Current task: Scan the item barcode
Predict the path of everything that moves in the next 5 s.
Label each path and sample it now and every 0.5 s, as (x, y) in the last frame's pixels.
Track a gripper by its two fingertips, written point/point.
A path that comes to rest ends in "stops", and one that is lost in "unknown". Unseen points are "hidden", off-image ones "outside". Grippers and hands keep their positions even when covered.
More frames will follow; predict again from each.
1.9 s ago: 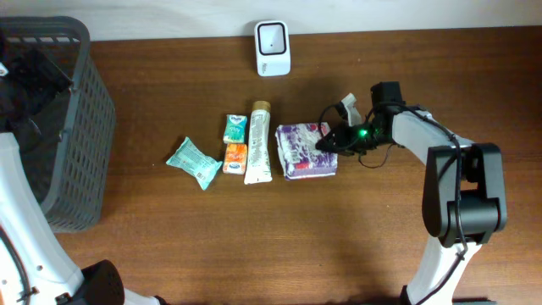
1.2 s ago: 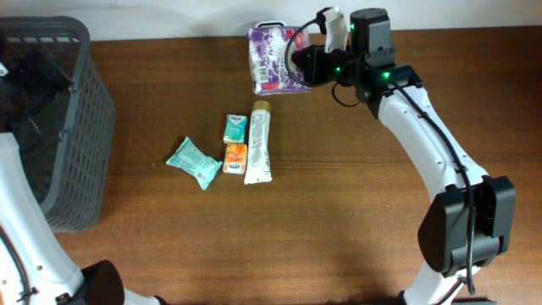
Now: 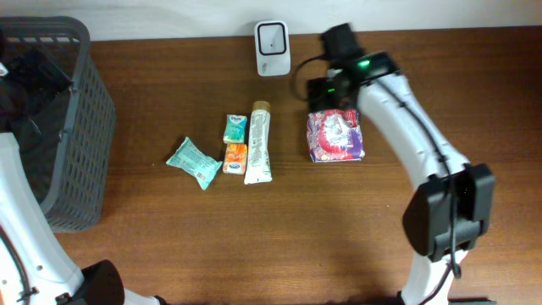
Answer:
purple and red soft pack: (335, 136) (335, 136) (306, 116) (267, 49) (364, 29) (500, 105) (505, 106) stops
white tube with gold cap: (258, 143) (258, 143) (258, 143) (258, 143) (258, 143) (258, 143) (258, 143) (257, 144) (256, 145) (263, 109) (256, 91)
right gripper: (312, 106)/(330, 106) (341, 121)/(354, 127) (316, 108)/(322, 112) (278, 46)/(284, 53) (380, 31)/(385, 37) (519, 117)/(525, 121) (462, 67)/(474, 103) (356, 107)/(366, 117) (251, 147)/(257, 131) (259, 112)/(266, 114) (252, 97)/(258, 99)

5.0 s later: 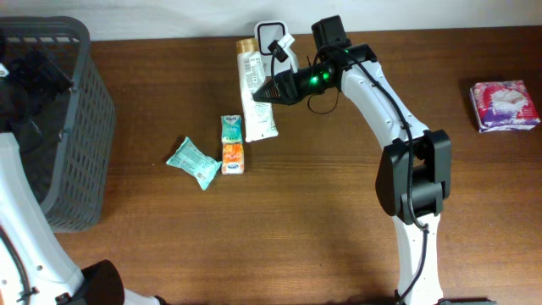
white tube with gold cap: (256, 91) (324, 129) (332, 142) (309, 142) (302, 118) (285, 57) (286, 47) (423, 89) (458, 115) hidden (458, 119)
right gripper: (252, 97)/(258, 99) (317, 124)/(331, 125) (322, 140)/(335, 138) (297, 139)/(314, 136) (295, 110)/(307, 105) (281, 62)/(288, 64) (282, 55)/(288, 58) (416, 87)/(426, 91) (416, 89)/(440, 98) (311, 99)/(331, 111) (249, 134)/(257, 147)

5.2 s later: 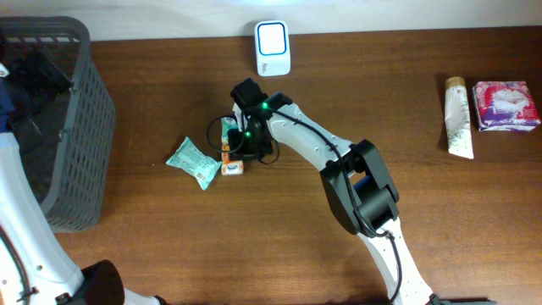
small orange tissue pack: (232, 159) (260, 157) (276, 160) (285, 166) (286, 166) (290, 166) (309, 160) (314, 162) (302, 134) (293, 104) (295, 119)
right gripper: (229, 146)/(233, 158) (260, 150)/(266, 155) (272, 155)/(282, 156) (271, 161)/(286, 159) (267, 171)/(286, 168) (276, 170)/(292, 168) (313, 153)/(321, 159) (322, 155)/(333, 160) (304, 131)/(313, 134) (296, 101)/(302, 105) (288, 97)/(296, 99)

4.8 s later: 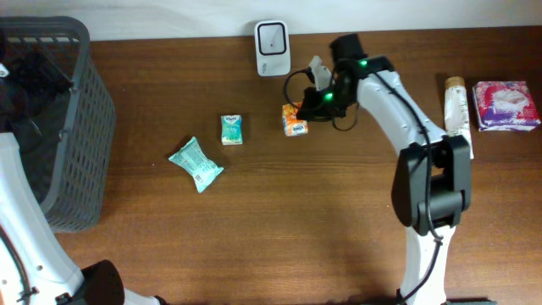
small orange tissue pack: (295, 119) hidden hidden hidden (487, 114) stops
small teal tissue pack: (231, 130) (231, 130) (231, 130) (231, 130) (231, 130) (232, 130) (251, 130) (276, 131) (275, 133) (277, 140) (276, 143)
right gripper: (296, 116)/(304, 118) (272, 59)/(280, 61) (324, 51)/(333, 53) (459, 90)/(470, 90) (396, 108)/(407, 110) (256, 105)/(265, 116) (252, 124)/(259, 129) (278, 125)/(286, 127) (278, 125)/(284, 131) (276, 128)/(284, 133) (276, 136)/(283, 141)

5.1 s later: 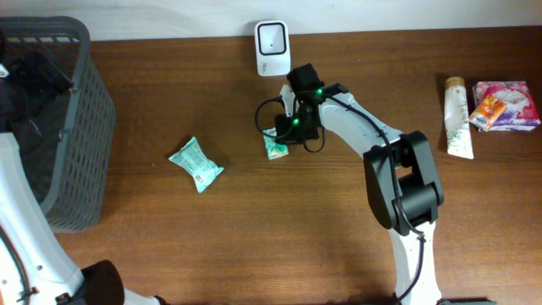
small teal tissue pack: (275, 143) (276, 118) (272, 112) hidden hidden (491, 124) hidden hidden (511, 163) stops
right gripper: (276, 138)/(283, 142) (279, 114)/(286, 119) (274, 108)/(281, 113) (285, 61)/(292, 64) (299, 55)/(307, 56) (414, 92)/(424, 93) (467, 104)/(484, 113) (440, 80)/(465, 102) (235, 124)/(245, 143) (204, 162)/(218, 170) (203, 162)/(216, 168)

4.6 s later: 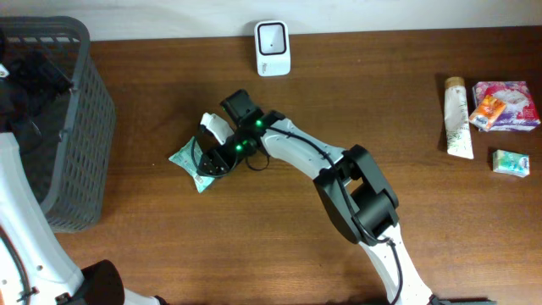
mint green wipes pouch: (196, 164) (200, 164) (204, 164) (205, 163) (242, 122) (277, 81) (287, 98) (342, 168) (326, 175) (324, 178) (340, 174)
right gripper: (198, 169)/(213, 175) (204, 160)/(217, 166) (209, 150)/(222, 156) (201, 160)/(213, 167) (238, 122)/(246, 128) (273, 79)/(279, 85) (282, 97)/(290, 102) (330, 171)/(344, 173) (313, 180)/(328, 184) (305, 182)/(320, 189) (309, 177)/(325, 187)

